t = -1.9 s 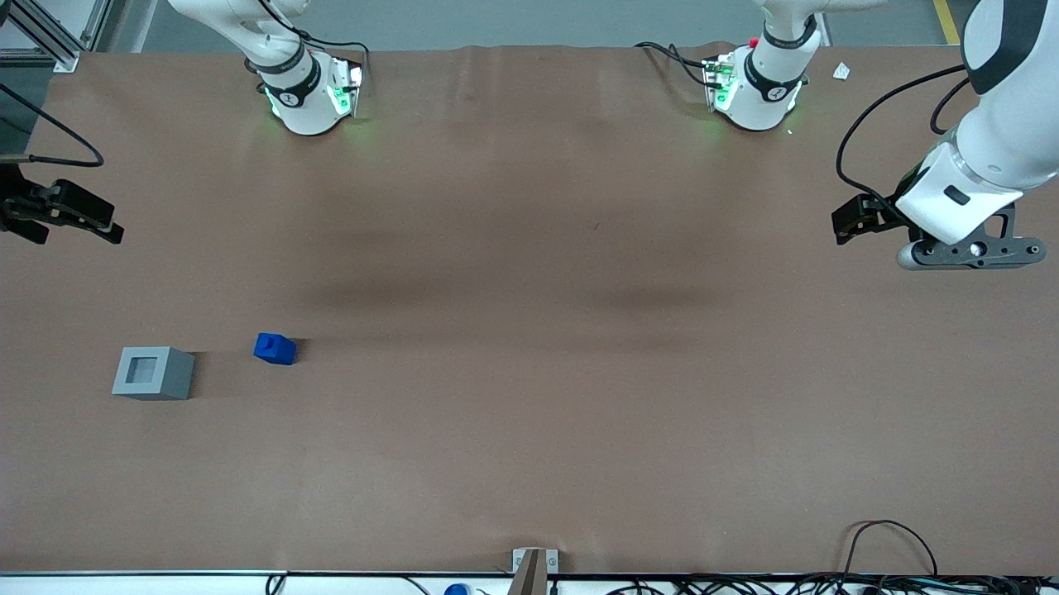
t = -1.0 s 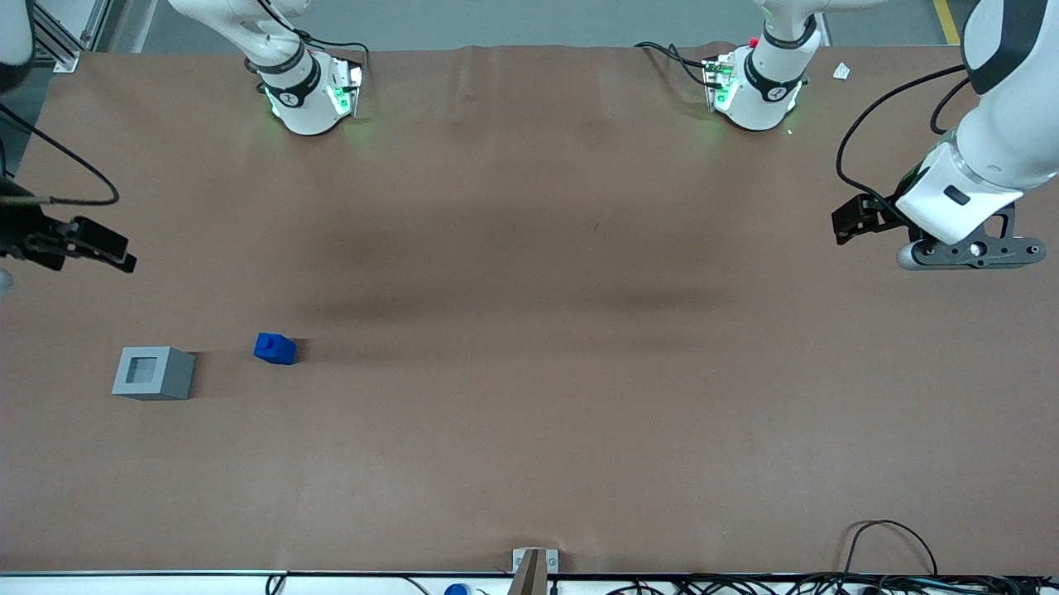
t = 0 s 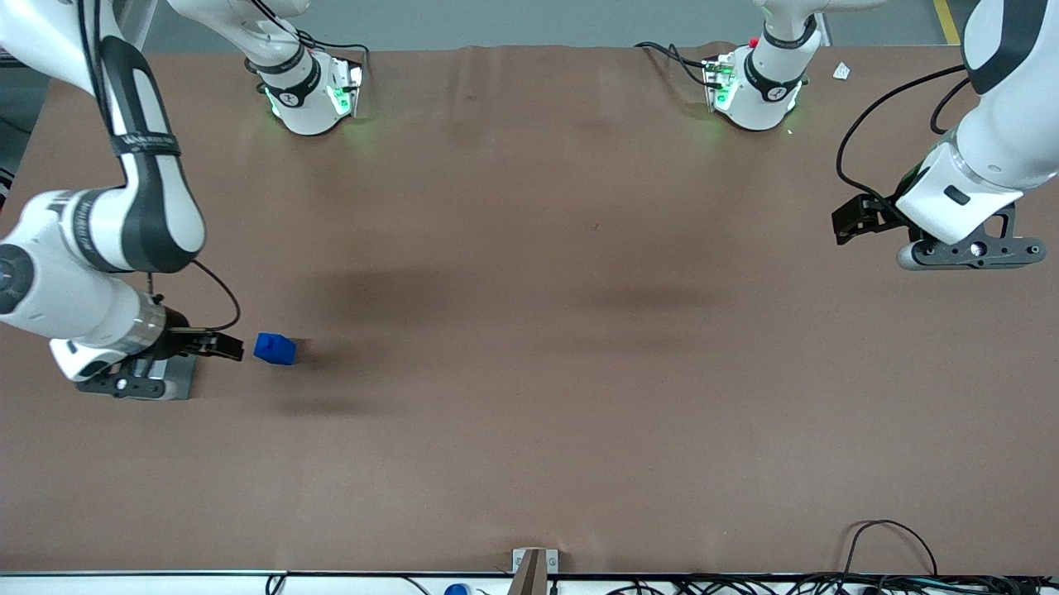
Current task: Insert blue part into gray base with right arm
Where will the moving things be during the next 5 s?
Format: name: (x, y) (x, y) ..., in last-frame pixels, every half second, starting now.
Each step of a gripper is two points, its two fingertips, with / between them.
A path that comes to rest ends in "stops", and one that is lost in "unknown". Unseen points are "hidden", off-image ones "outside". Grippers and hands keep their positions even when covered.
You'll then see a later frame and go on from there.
blue part: (275, 349) (275, 349) (275, 349) (275, 349) (258, 344) (197, 337) (151, 334) (124, 346) (124, 353) (128, 359) (130, 363)
gripper: (191, 351)/(240, 355) (230, 349)/(274, 353) (246, 345)/(288, 349) (257, 344)/(284, 346) (255, 341)/(278, 343) (174, 332)/(200, 334) (124, 328)/(150, 326) (102, 344)/(128, 342) (103, 350)/(128, 350) (107, 355)/(132, 355) (109, 359)/(134, 359)

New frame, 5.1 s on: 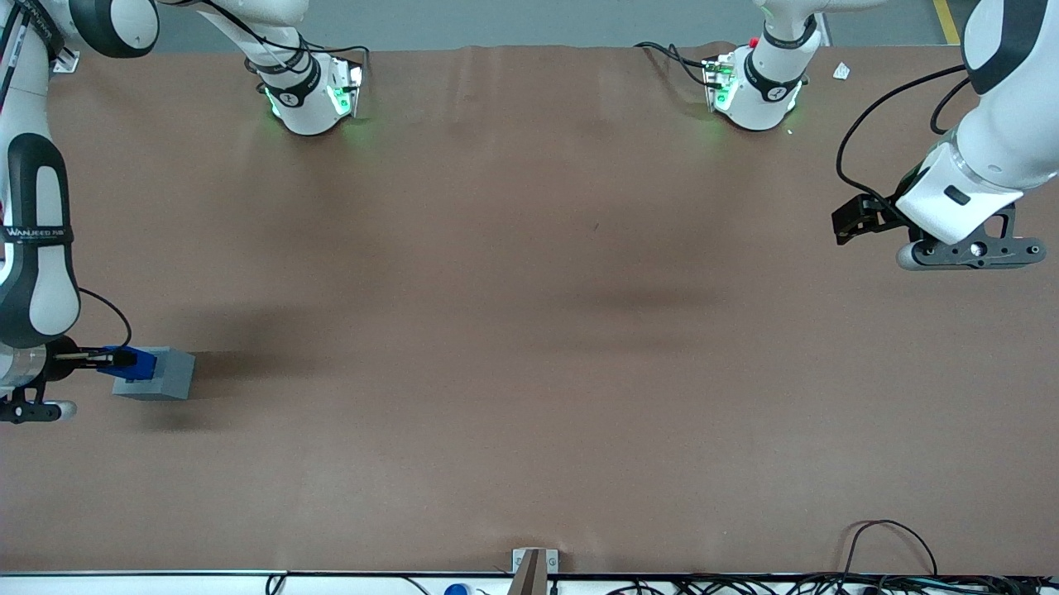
gripper: (109, 359)/(135, 359) (109, 360)/(135, 360) (110, 360)/(135, 360) (109, 363)/(135, 363) (114, 363)/(139, 363) (115, 363)/(141, 363) (102, 362)/(148, 363) (81, 359)/(130, 359) outside/(60, 301) outside/(35, 247) (15, 234)/(91, 229)

